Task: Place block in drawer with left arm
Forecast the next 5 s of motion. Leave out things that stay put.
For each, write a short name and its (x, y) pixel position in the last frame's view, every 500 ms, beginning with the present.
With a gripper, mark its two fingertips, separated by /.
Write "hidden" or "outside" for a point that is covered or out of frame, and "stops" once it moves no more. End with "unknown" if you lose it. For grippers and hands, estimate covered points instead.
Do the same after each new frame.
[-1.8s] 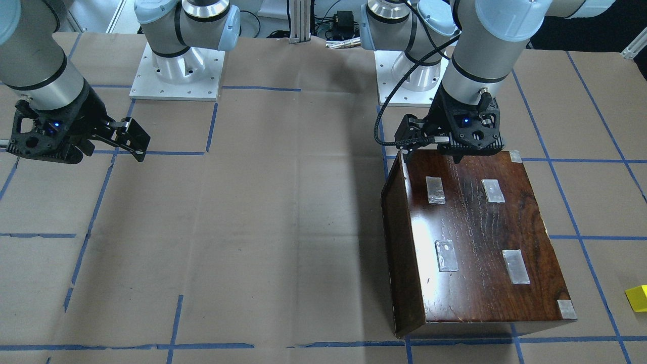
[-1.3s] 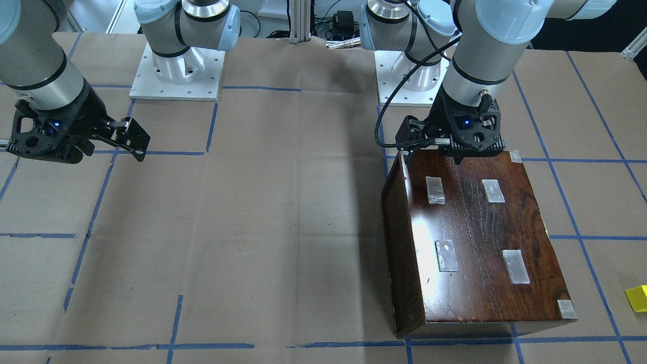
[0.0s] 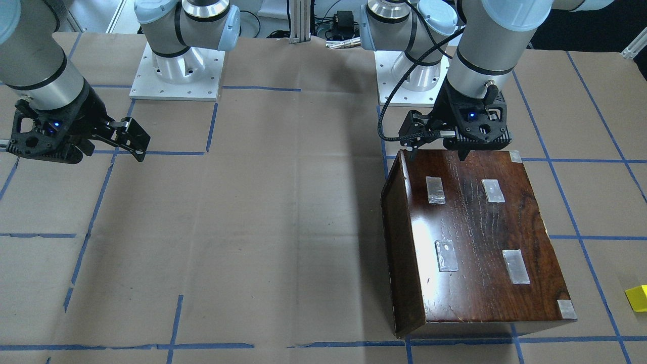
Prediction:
light wooden drawer: hidden hidden hidden hidden hidden hidden hidden hidden hidden (514, 241) (527, 240)
robot's left gripper: (458, 158)/(412, 158) (508, 168)/(461, 165) (584, 186)/(542, 184) (591, 217)/(556, 212) (577, 232)/(547, 227) (568, 240)/(541, 234) (565, 244)/(538, 237) (563, 245)/(537, 239) (571, 240)/(543, 235) (586, 235)/(558, 232) (596, 231)/(568, 228)

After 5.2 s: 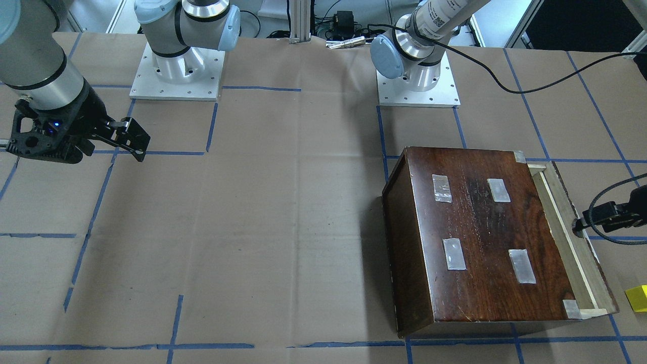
light wooden drawer: (532, 240) (542, 240) (552, 240) (558, 241) stops
robot's left gripper: (601, 229)/(573, 227) (614, 226)/(585, 225) (625, 224)/(596, 222) (635, 223)/(604, 221) outside/(633, 225) outside outside outside/(638, 310) outside/(631, 303) outside/(630, 301) outside/(643, 299)

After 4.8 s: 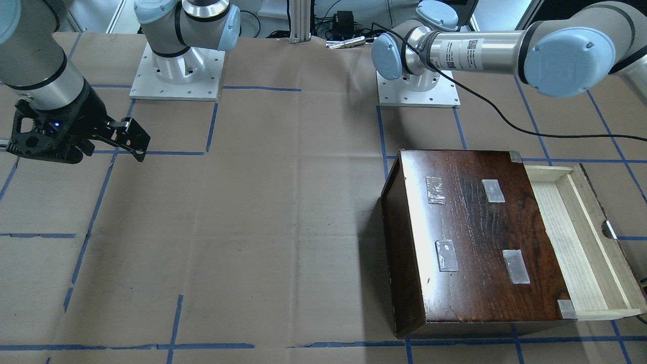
robot's left gripper: outside/(634, 300) outside outside (605, 207)/(581, 205) (567, 217)/(545, 214) (560, 225)/(540, 222) (562, 227)/(542, 225) (568, 227)/(542, 224) (582, 223)/(547, 219) (602, 198)/(558, 195) (537, 163)/(490, 160)

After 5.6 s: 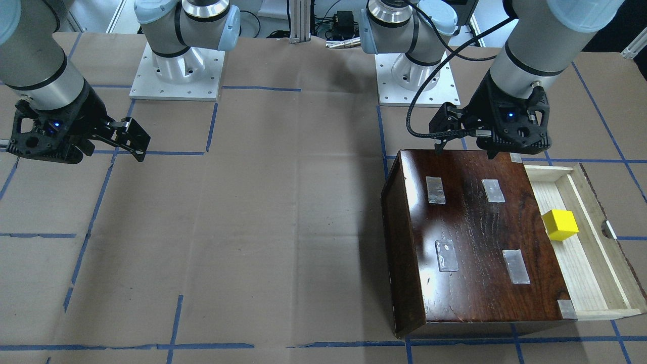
robot's left gripper: (485, 156)/(437, 150) (456, 160)/(409, 152) (454, 156)/(407, 147) (455, 147)/(408, 139) (456, 142)/(410, 134) (456, 143)/(409, 135) (455, 148)/(409, 140) (453, 153)/(407, 145) stops

